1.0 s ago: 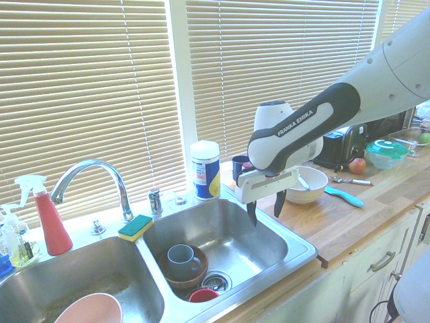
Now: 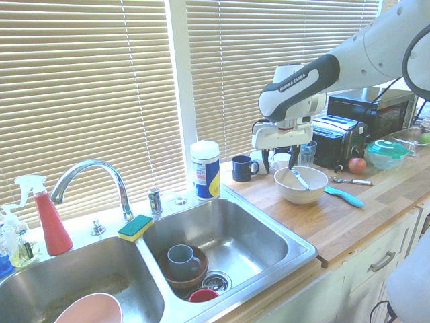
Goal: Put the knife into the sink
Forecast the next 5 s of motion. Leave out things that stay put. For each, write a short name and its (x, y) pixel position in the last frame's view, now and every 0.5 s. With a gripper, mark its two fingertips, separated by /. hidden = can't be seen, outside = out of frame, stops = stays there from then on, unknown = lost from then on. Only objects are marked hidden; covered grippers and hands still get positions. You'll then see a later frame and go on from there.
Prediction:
silver table knife: (300, 178) (300, 178) (300, 178) (300, 178) (299, 178) (290, 177) (271, 173) (252, 170) (233, 199) (220, 236) (218, 261)
robot gripper: (268, 172)/(290, 169) (288, 172)/(311, 170) (294, 182)/(316, 180) (294, 186)/(313, 184) (298, 187)/(310, 185) (291, 185)/(299, 184) (272, 181)/(279, 179) (253, 176)/(260, 175) (234, 208)/(241, 206) (222, 246)/(228, 244) (220, 271)/(226, 268)

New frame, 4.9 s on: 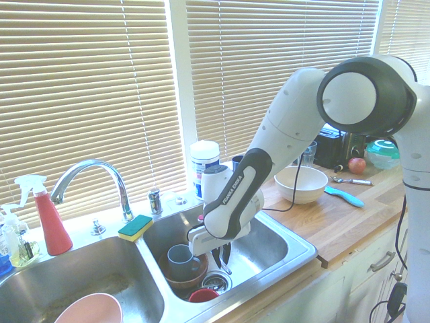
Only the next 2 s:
silver table knife: (218, 258) (219, 268) (218, 272) stops
robot gripper: (220, 269)/(226, 266) (222, 277)/(227, 275) (221, 282)/(227, 279) (220, 284)/(227, 281) (214, 267)/(227, 261)

